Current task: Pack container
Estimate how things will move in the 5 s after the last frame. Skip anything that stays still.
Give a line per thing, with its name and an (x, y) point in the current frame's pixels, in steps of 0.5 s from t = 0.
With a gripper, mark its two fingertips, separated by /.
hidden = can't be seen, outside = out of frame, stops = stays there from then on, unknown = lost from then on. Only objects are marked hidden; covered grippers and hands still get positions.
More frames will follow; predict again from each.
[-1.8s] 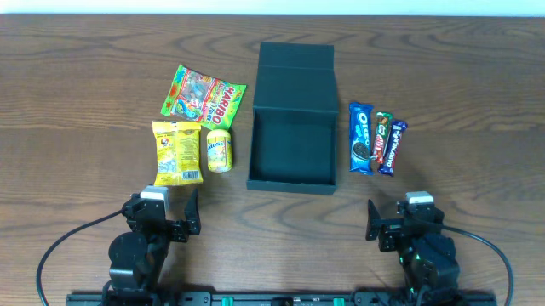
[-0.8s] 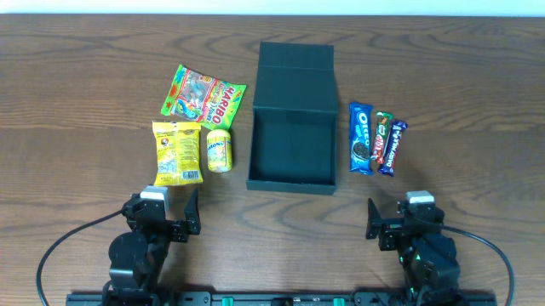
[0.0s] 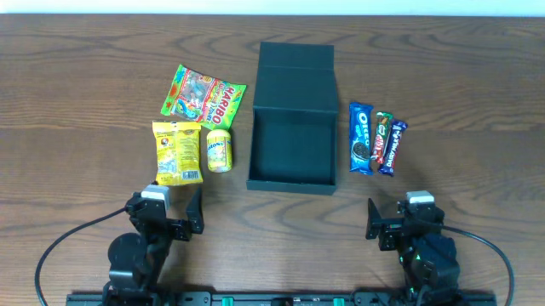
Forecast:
green Haribo candy bag: (204, 98) (204, 98) (204, 98) (204, 98) (203, 98) (201, 98) (196, 110) (193, 116) stops
robot's left gripper: (160, 177)/(203, 186) (160, 151)/(205, 163) (173, 68)/(216, 81) (185, 78)/(221, 86) (189, 84)/(215, 91) (200, 86)/(201, 86) (196, 46)/(196, 46) (175, 57)/(218, 66) (177, 100)/(213, 109) (188, 110)/(205, 113) (184, 88)/(196, 91)

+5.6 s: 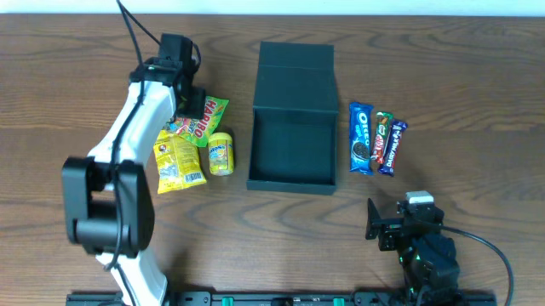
green Haribo candy bag: (192, 117) (188, 117) (187, 108) (244, 127) (288, 148) (290, 155) (290, 157) (290, 158) (290, 158) (290, 158) (300, 159)
robot's left gripper: (173, 95)/(201, 100) (187, 115)/(202, 118) (192, 110)/(196, 111) (269, 100)/(272, 100) (306, 155)/(308, 155) (291, 149)/(317, 157) (282, 137)/(307, 145) (288, 138)/(315, 147) (265, 115)/(294, 120) (258, 105)/(290, 110) (252, 106)/(284, 111)
robot's right gripper: (370, 201)/(414, 196) (370, 201)/(414, 196) (370, 201)/(414, 196) (370, 201)/(414, 196) (370, 201)/(414, 196) (370, 201)/(414, 196) (370, 201)/(414, 196) (364, 189)/(402, 189) (359, 173)/(393, 178) (335, 134)/(374, 132) (340, 138)/(373, 138)

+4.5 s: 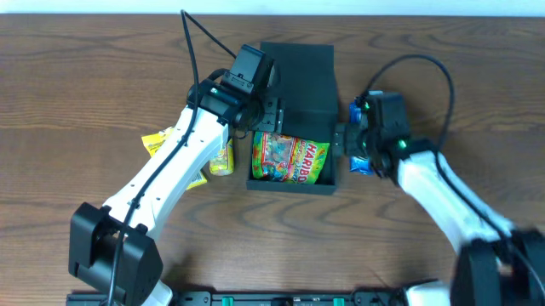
green Haribo candy bag: (290, 158) (300, 159) (303, 159) (296, 159) (290, 159) stops
blue Oreo pack: (361, 139) (361, 139) (361, 139) (361, 139) (361, 139) (359, 138) (358, 132) (349, 113) (329, 136) (317, 150) (317, 151)
dark box with hinged lid: (294, 121) (303, 121) (307, 121) (300, 121) (293, 122) stops
robot's left gripper: (258, 105)/(290, 110) (252, 106)/(284, 111) (252, 105)/(284, 111) (251, 105)/(284, 111) (251, 105)/(284, 111) (251, 105)/(284, 111) (251, 106)/(284, 111) (242, 102)/(275, 106) (240, 104)/(273, 108) (236, 106)/(269, 110) (165, 121)/(205, 118)
robot's right gripper: (335, 134)/(374, 132) (340, 138)/(373, 138) (358, 102)/(396, 104) (341, 126)/(375, 127) (341, 134)/(371, 134) (346, 140)/(364, 140) (351, 132)/(364, 132) (331, 116)/(345, 115) (314, 139)/(328, 139) (310, 137)/(339, 137) (310, 138)/(341, 138)

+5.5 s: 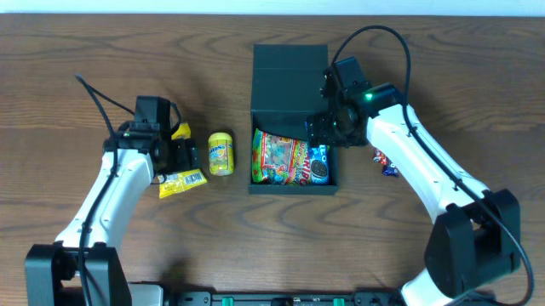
yellow snack bag: (174, 160) (173, 159) (172, 157) (181, 131) (232, 127) (267, 147) (274, 151) stops
robot's left gripper: (158, 155)/(196, 149) (165, 163)/(195, 158) (177, 161)/(187, 159) (175, 149)/(176, 149) (253, 129)/(254, 130) (274, 151)/(286, 152) (284, 140)/(287, 140) (284, 148)/(285, 148) (280, 156)/(280, 156) (233, 120)/(251, 121) (214, 148)/(243, 147)
robot's right gripper: (310, 138)/(341, 136) (310, 138)/(341, 136) (310, 138)/(341, 136) (339, 117)/(373, 120) (364, 109)/(400, 114) (364, 114)/(400, 119) (364, 115)/(400, 120) (364, 116)/(400, 121) stops

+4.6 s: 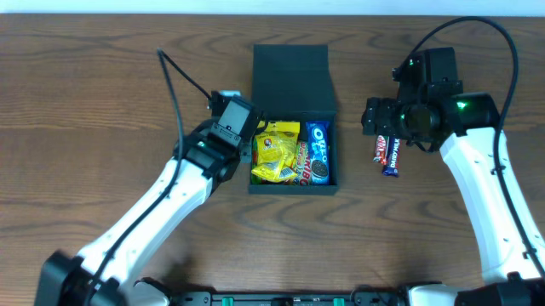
yellow Mentos bottle: hidden (221, 154) (221, 154) (250, 155) (279, 157) (303, 158) stops
robot's left gripper: (223, 128)/(249, 130) (215, 150)/(244, 149) (222, 152)/(240, 151) (239, 119)/(260, 120) (308, 145)/(327, 148) (302, 142)/(334, 149) (275, 109)/(303, 113) (211, 110)/(211, 109) (247, 142)/(247, 142) (250, 146)/(250, 146) (250, 146)/(250, 146)
robot's right gripper: (364, 118)/(401, 123) (364, 120)/(401, 124) (364, 120)/(401, 124) (381, 116)/(421, 124) (380, 121)/(421, 128) (380, 123)/(422, 130) (381, 137)/(394, 139) (328, 141)/(328, 141) (318, 153)/(318, 153) (321, 147)/(321, 147) (310, 147)/(310, 147)

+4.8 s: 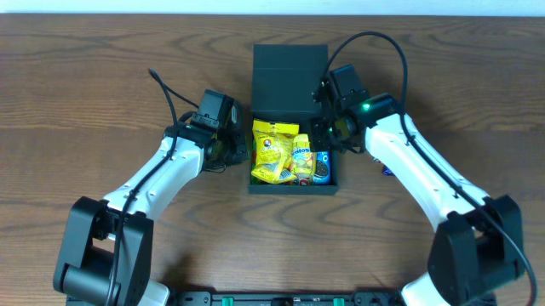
red and green KitKat bar: (383, 138) hidden (383, 138) (381, 138) (380, 138) (377, 129) (326, 146) (322, 155) stops
purple Dairy Milk bar: (393, 149) (393, 149) (393, 149) (393, 149) (393, 149) (393, 149) (393, 149) (393, 149) (393, 149) (393, 149) (365, 138)
robot's right gripper: (316, 140)/(316, 140) (310, 149)/(310, 149) (382, 125)/(387, 126) (376, 136)/(387, 138) (374, 143)/(381, 144) (372, 134)/(375, 134) (323, 153)/(327, 153) (345, 138)/(370, 140) (386, 140)/(407, 145) (390, 150)/(394, 151) (369, 132)/(373, 132)

